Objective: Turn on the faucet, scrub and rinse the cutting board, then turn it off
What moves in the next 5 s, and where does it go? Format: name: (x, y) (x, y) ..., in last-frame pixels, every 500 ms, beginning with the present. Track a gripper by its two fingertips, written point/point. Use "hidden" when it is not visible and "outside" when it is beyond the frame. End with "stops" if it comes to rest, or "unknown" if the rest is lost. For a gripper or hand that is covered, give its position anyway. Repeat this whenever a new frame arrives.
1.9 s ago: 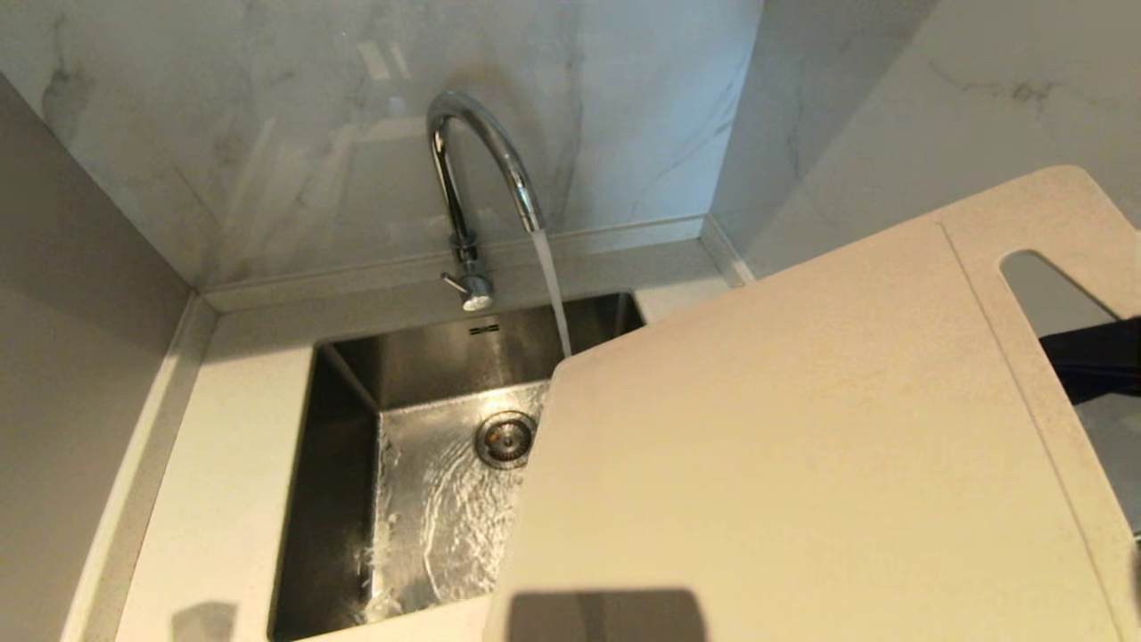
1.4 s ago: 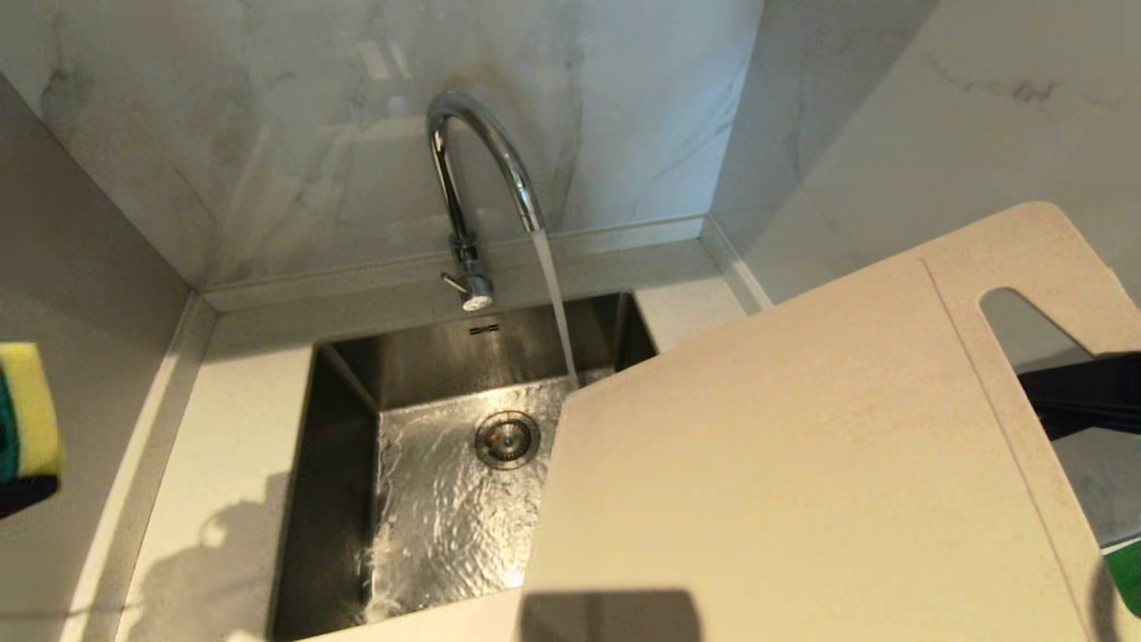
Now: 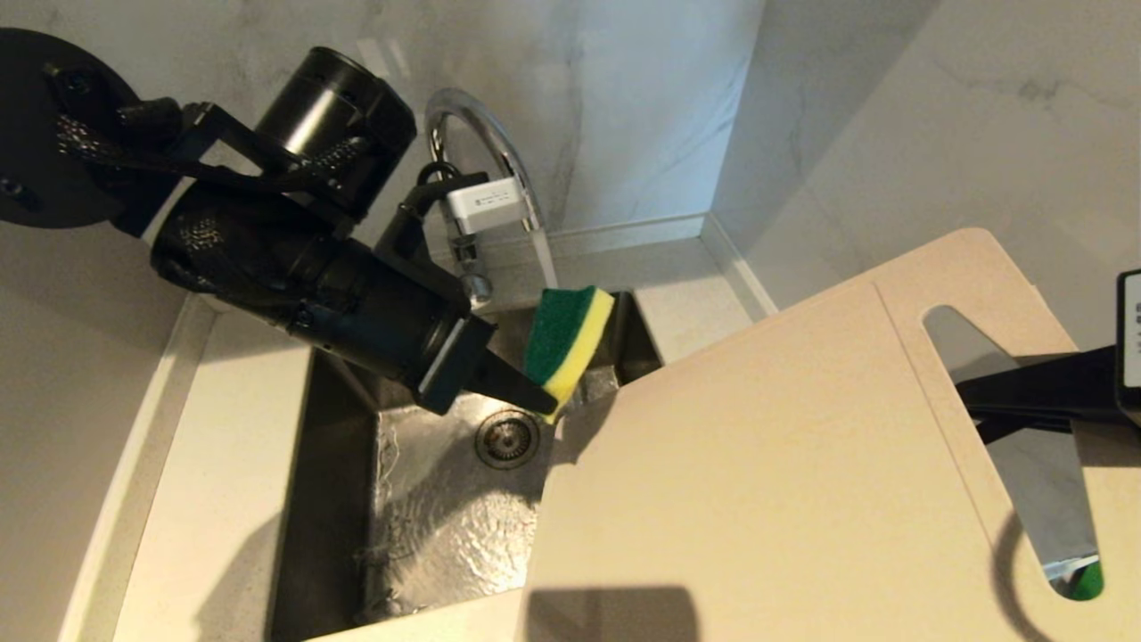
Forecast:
beige cutting board: (818, 524) (808, 501) (799, 480) (795, 468) (788, 451) (787, 437) (786, 442) (781, 448) (774, 451) (767, 453) (757, 448)
green and yellow sponge: (567, 348) (623, 405) (671, 458) (631, 493) (554, 542) (478, 556) (512, 448) (572, 376) (526, 403) (480, 430) (434, 429)
robot's left gripper: (553, 408)/(555, 409) (629, 478)/(630, 480) (653, 521)/(655, 523) (631, 546)/(633, 547) (525, 602)/(526, 603) (444, 637)/(444, 639) (477, 478)/(478, 479) (582, 445)/(583, 446) (607, 494)/(609, 495) (510, 498)/(511, 499) (421, 481)/(422, 481)
robot's right gripper: (953, 386)/(965, 393) (947, 380)/(959, 387) (920, 340)/(931, 347) (898, 331)/(908, 338) (896, 326)/(906, 333) (901, 315)/(910, 322) (904, 318)/(914, 325) (900, 327)/(909, 334) (885, 329)/(894, 336) (869, 310)/(877, 316) (865, 320)/(873, 326)

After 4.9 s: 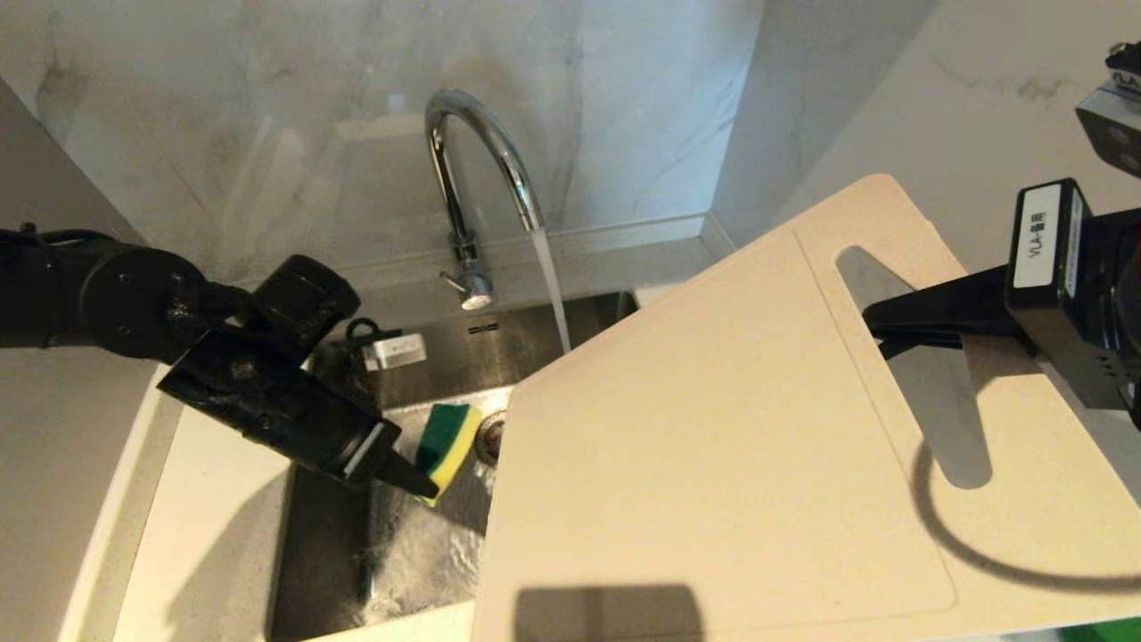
beige cutting board: (761, 455) (745, 430) (730, 406) (711, 379) (656, 325) (639, 326) (636, 324) (728, 310) (840, 394) (898, 526) (918, 603)
green and yellow sponge: (446, 449) (401, 372) (356, 295) (313, 223) (302, 229) (298, 237) (293, 245) (286, 249) stops
robot's left gripper: (435, 496)/(436, 496) (379, 399)/(380, 399) (348, 302)/(350, 302) (324, 285)/(326, 285) (313, 293)/(315, 293) (309, 294)/(310, 294) (305, 309)/(306, 309) (297, 312)/(299, 312) stops
robot's right gripper: (866, 312)/(874, 319) (861, 328)/(870, 334) (829, 333)/(836, 338) (770, 263)/(777, 268) (726, 222)/(731, 228) (700, 232)/(705, 237) (703, 228)/(708, 234) (798, 192)/(804, 199) (953, 244)/(960, 253) (1029, 408)/(1037, 413) (1057, 527)/(1066, 528)

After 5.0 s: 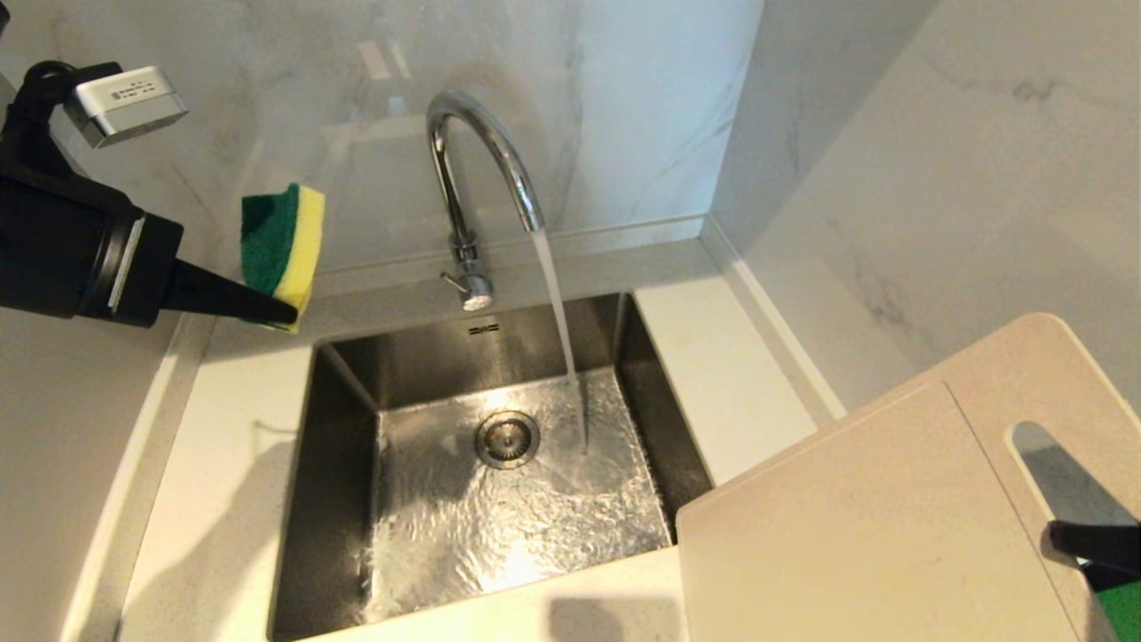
beige cutting board: (918, 603) (854, 640) (747, 640) (689, 622) (649, 610) (613, 587) (661, 585) (682, 591) (651, 593) stops
green and yellow sponge: (282, 255) (283, 256) (280, 264) (285, 272) (283, 268) (284, 270) (287, 279) (288, 283) (286, 287) (284, 287) (275, 289)
robot's left gripper: (293, 318)/(295, 318) (294, 318)/(296, 318) (290, 327)/(291, 327) (291, 334)/(292, 334) (293, 331)/(295, 331) (292, 332)/(294, 332) (295, 343)/(297, 343) (295, 346)/(296, 346) (292, 348)/(294, 348) (292, 348)/(294, 348) (283, 353)/(284, 354)
robot's right gripper: (1057, 527)/(1066, 528) (1053, 631)/(1062, 629) (957, 631)/(973, 626) (871, 612)/(885, 609) (807, 581)/(820, 579) (758, 543)/(769, 543) (830, 556)/(842, 556) (847, 564)/(858, 565) (822, 566)/(878, 566) (811, 563)/(872, 564) (826, 547)/(828, 548)

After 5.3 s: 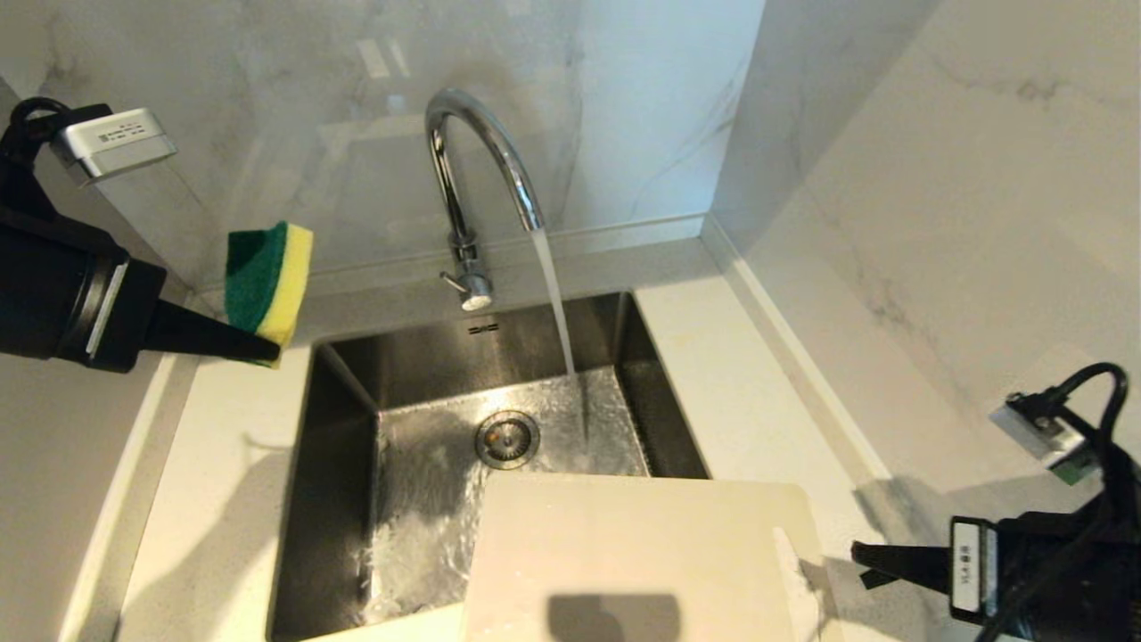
green and yellow sponge: (267, 291) (251, 280) (230, 269) (225, 264) (225, 271) (222, 257) (220, 251) (216, 260) (259, 282) (347, 335) (291, 386)
robot's left gripper: (275, 355)/(277, 355) (262, 350)/(263, 350) (245, 340)/(246, 340) (242, 333)/(243, 334) (238, 345)/(239, 345) (234, 315)/(235, 316) (229, 325)/(230, 325) (225, 335)/(226, 335) (263, 350)/(265, 350) (345, 380)/(346, 380) (298, 425)/(299, 425)
robot's right gripper: (860, 544)/(862, 544) outside outside outside outside outside outside outside stops

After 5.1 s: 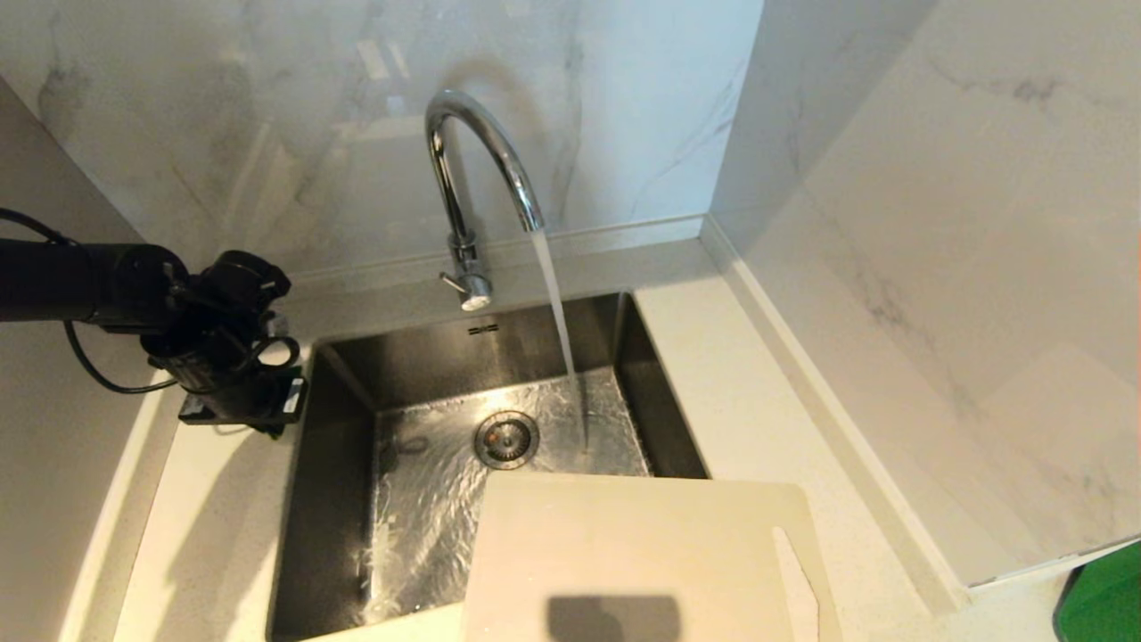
green and yellow sponge: (273, 399) (234, 418) (221, 424) stops
robot's left gripper: (276, 432)/(278, 432) (216, 450)/(236, 448) (187, 448)/(252, 442) (213, 427)/(269, 430) (316, 389)/(317, 389) (420, 318)/(421, 318) (437, 317)/(439, 317) (450, 306)/(452, 306) (457, 283)/(458, 283) (442, 286)/(444, 286) (443, 289)/(444, 288)

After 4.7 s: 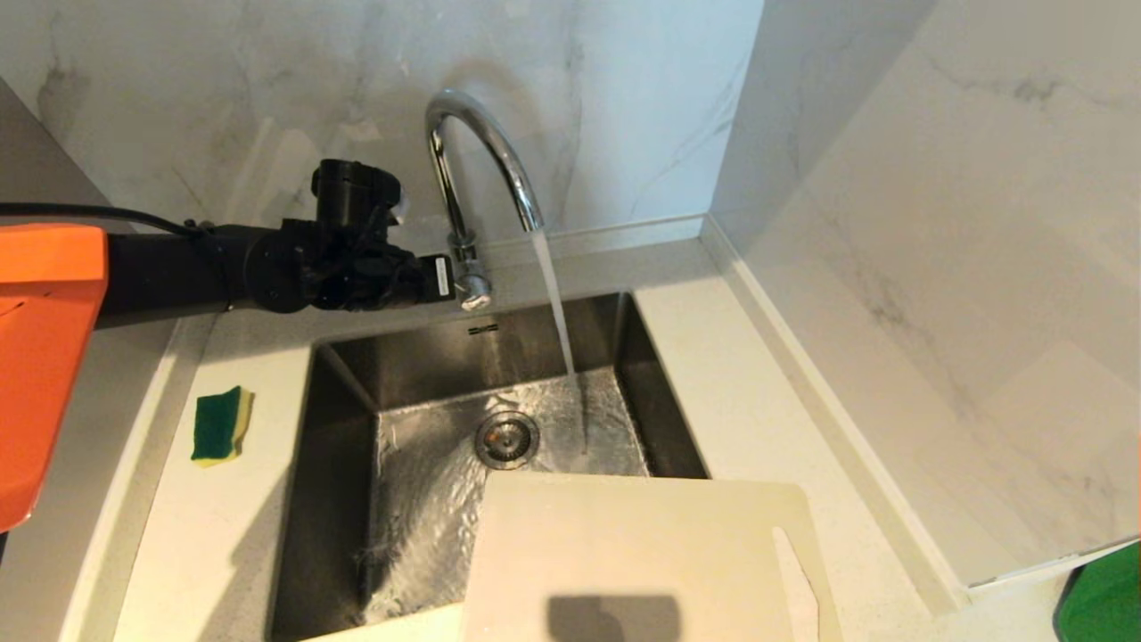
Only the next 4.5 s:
robot's left gripper: (443, 287)/(444, 287) (443, 292)/(444, 292) (448, 287)/(449, 287) (449, 275)/(451, 275) (447, 261)/(448, 261) (437, 259)/(438, 259) (344, 246)/(345, 246) (137, 217)/(139, 217) outside outside

